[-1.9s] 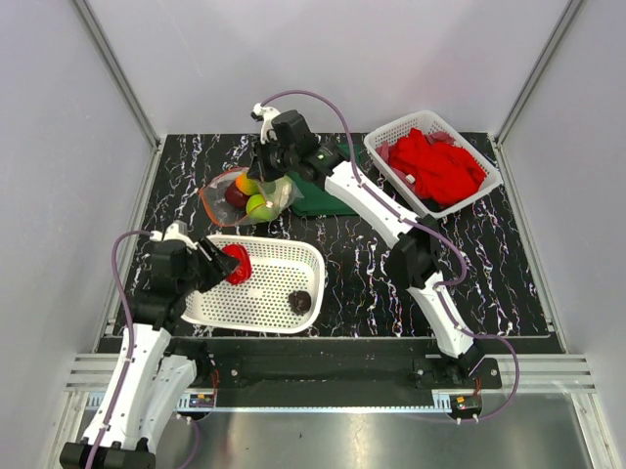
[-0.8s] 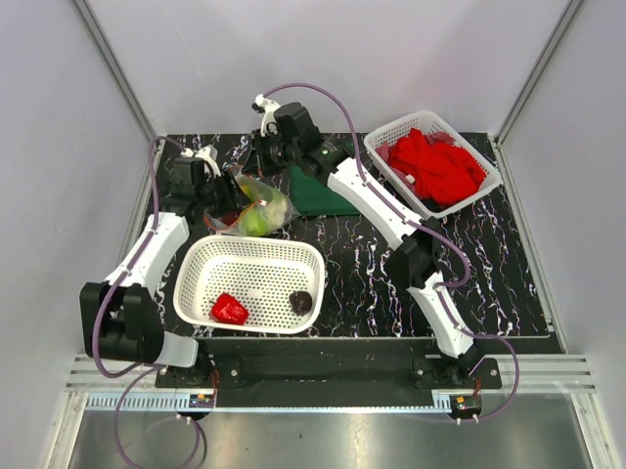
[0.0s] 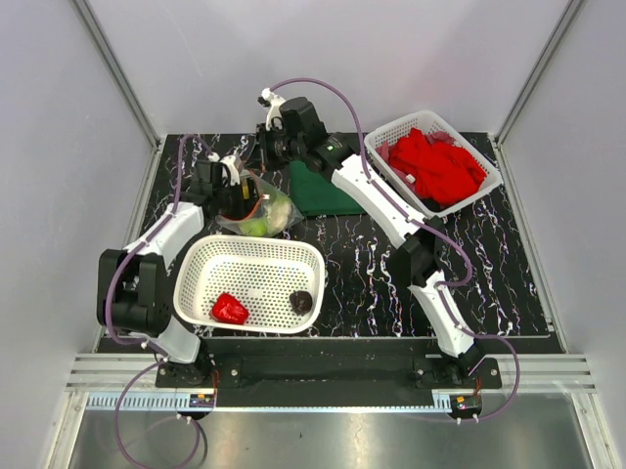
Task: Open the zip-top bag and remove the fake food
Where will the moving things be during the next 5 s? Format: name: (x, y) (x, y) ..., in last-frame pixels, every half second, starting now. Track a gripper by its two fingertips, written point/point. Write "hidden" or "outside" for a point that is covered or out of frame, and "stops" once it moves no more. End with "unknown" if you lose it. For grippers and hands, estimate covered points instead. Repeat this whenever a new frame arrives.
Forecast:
clear zip-top bag: (258, 206) (259, 205) (256, 202) (253, 200) (251, 201) (253, 201) (247, 200) (233, 203) stops
green apple: (253, 223) (250, 219) (230, 194) (234, 229) (253, 277) (262, 296) stops
orange-green mango: (255, 191) (257, 193) (256, 195) (254, 197) (254, 197) (252, 196) (243, 196) (234, 199) (232, 198) (233, 196) (235, 192)
white cauliflower with green leaves: (277, 211) (278, 213) (276, 215) (275, 216) (276, 216) (275, 215) (264, 214) (250, 217) stops
dark red apple: hidden hidden (236, 206) (236, 208) (236, 208) (235, 207) (224, 206) (211, 209) hidden hidden hidden
robot's left gripper: (243, 216)/(267, 213) (243, 215)/(262, 213) (213, 183)/(237, 181) (230, 237)/(249, 234) (254, 289)/(275, 286) (236, 243)/(267, 244) (207, 196)/(225, 190) (223, 196)/(231, 194) (220, 213)/(236, 197) (224, 218)/(233, 193) (225, 199)/(226, 193)
robot's right gripper: (245, 165)/(245, 165) (246, 167)/(246, 167) (248, 167)/(248, 167) (248, 168)/(248, 168) (248, 170)/(248, 170) (249, 172)/(249, 172) (231, 165)/(231, 165) (229, 168)/(229, 168) (229, 169)/(229, 169) stops

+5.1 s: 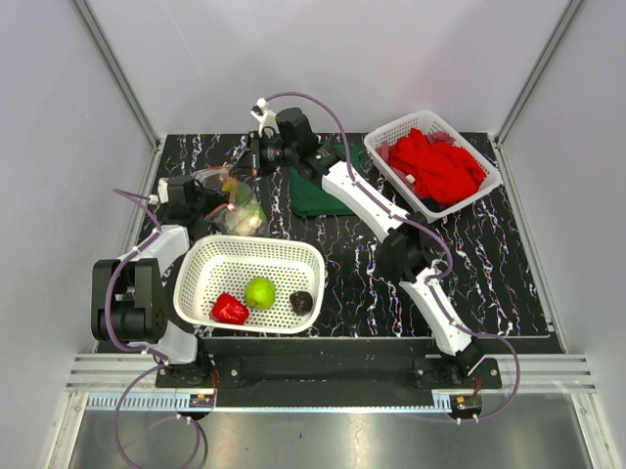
orange-green mango: (235, 191) (230, 194) (231, 193) (229, 187) (228, 183) (223, 185) (234, 249) (233, 268) stops
robot's left gripper: (225, 197)/(225, 193) (222, 201)/(227, 184) (237, 206)/(242, 186) (242, 191)/(243, 187) (229, 192)/(232, 185) (220, 196)/(224, 189) (232, 260)/(236, 253) (220, 273)/(232, 250) (214, 198)/(221, 190) (236, 192)/(242, 188) (232, 202)/(245, 194)
robot's right gripper: (231, 173)/(231, 173) (234, 178)/(234, 178) (233, 178)/(233, 178) (233, 178)/(233, 178) (239, 177)/(239, 177) (247, 179)/(247, 179) (248, 177)/(248, 177) (248, 177)/(248, 177) (248, 176)/(248, 176) stops

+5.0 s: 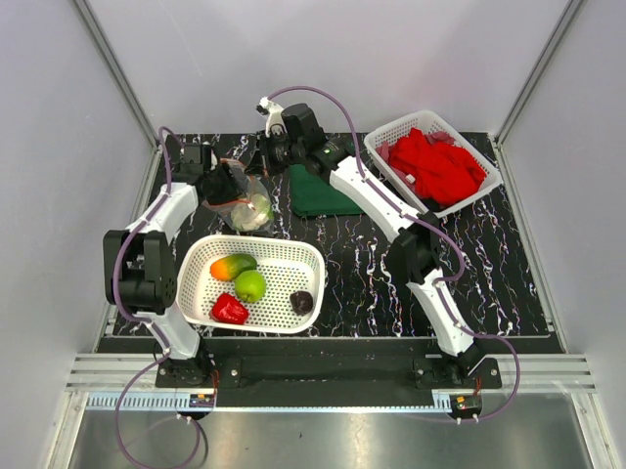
clear zip-top bag: (241, 197) (244, 198) (246, 200) (235, 198) (225, 198) (233, 197) (222, 196) (226, 192) (234, 192) (235, 196) (232, 199)
white cauliflower with green leaves: (251, 212) (253, 212) (256, 213) (238, 211) (229, 212) (233, 206) (222, 189) (227, 186) (236, 188) (232, 191) (227, 196)
robot's left gripper: (232, 202)/(245, 195) (240, 206)/(257, 196) (250, 206)/(253, 204) (231, 189)/(231, 189) (225, 201)/(226, 201) (230, 194)/(230, 194) (209, 182)/(210, 181) (212, 188)/(212, 188) (219, 180)/(220, 180) (222, 178)/(222, 177) (217, 179)/(218, 179)

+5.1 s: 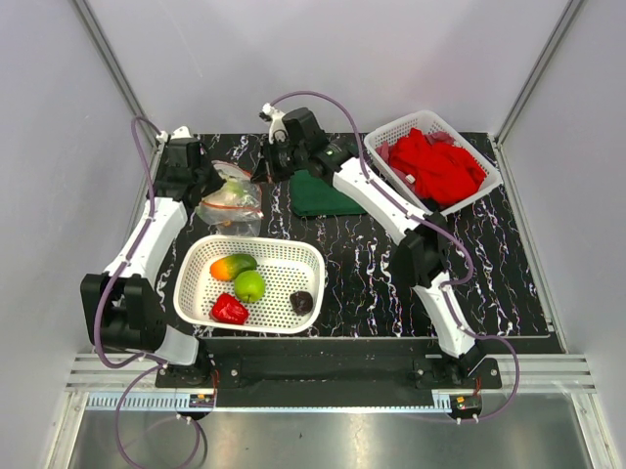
clear zip-top bag: (231, 199) (230, 205) (242, 194) (240, 200) (228, 198) (224, 197) (230, 194) (233, 187) (234, 189) (236, 195) (235, 197)
green apple: (249, 286) (249, 286) (249, 286) (249, 286) (249, 286) (249, 286) (249, 286) (247, 286) (238, 284) stops
white cauliflower with green leaves: (226, 196) (219, 203) (233, 190) (220, 191) (208, 191) (204, 182) (218, 183) (257, 260) (274, 284) stops
dark red apple: (235, 223) (231, 222) (247, 219) (246, 215) (228, 205) (226, 212) (228, 214) stops
small dark wrinkled fruit: (300, 302) (300, 302) (300, 302) (300, 302) (300, 302) (300, 302) (300, 302) (300, 303) (294, 309) (277, 317) (277, 317)
robot's left gripper: (218, 179)/(218, 179) (213, 186)/(214, 186) (232, 168)/(233, 168) (223, 169)/(223, 169) (182, 170)/(183, 169) (190, 161)/(191, 161) (202, 161)/(202, 161) (266, 259)/(267, 258) (260, 257)/(278, 252) (238, 177)/(243, 175) (235, 186)/(236, 185)
robot's right gripper: (252, 180)/(252, 180) (271, 183)/(271, 183) (251, 160)/(251, 160) (252, 180)/(252, 180) (253, 177)/(253, 177) (250, 178)/(250, 178) (254, 177)/(254, 177) (262, 174)/(262, 174) (263, 178)/(263, 178) (263, 181)/(263, 181) (257, 183)/(257, 183)

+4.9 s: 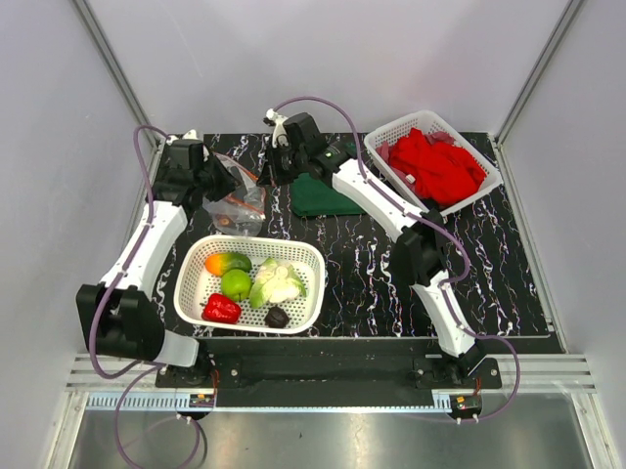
clear zip-top bag: (235, 196) (235, 199) (236, 198) (242, 199) (247, 197) (248, 200) (241, 191) (233, 195) (240, 198) (234, 204) (244, 190)
dark red apple: (230, 218) (232, 214) (237, 208) (244, 210) (249, 206) (249, 207) (239, 179) (229, 182) (231, 192) (220, 190) (211, 184)
robot's left gripper: (238, 184)/(239, 183) (230, 200)/(233, 197) (226, 199)/(237, 192) (231, 199)/(251, 193) (239, 198)/(261, 194) (239, 209)/(260, 206) (230, 192)/(252, 188) (215, 189)/(238, 182) (224, 203)/(248, 199) (214, 182)/(240, 178) (196, 168)/(219, 157)
robot's right gripper: (258, 183)/(258, 183) (249, 172)/(249, 172) (249, 173)/(249, 173) (261, 175)/(261, 175) (269, 181)/(269, 181) (274, 182)/(274, 182) (274, 180)/(274, 180) (256, 173)/(256, 173) (253, 153)/(253, 153) (258, 179)/(258, 179) (261, 176)/(261, 176)

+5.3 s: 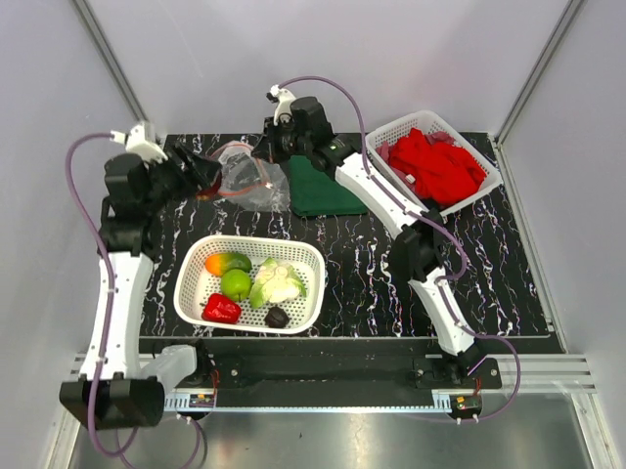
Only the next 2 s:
clear zip-top bag: (252, 179) (236, 167) (215, 176) (209, 189) (207, 197)
dark red apple: (207, 181) (236, 250) (246, 261) stops
robot's left gripper: (197, 173)/(219, 164) (236, 250)/(250, 239) (244, 264)/(256, 251) (231, 264)/(250, 246) (254, 252)/(276, 244)
robot's right gripper: (253, 153)/(253, 153) (240, 148)/(240, 148) (224, 167)/(239, 159) (231, 151)/(259, 145) (320, 230)/(352, 229)

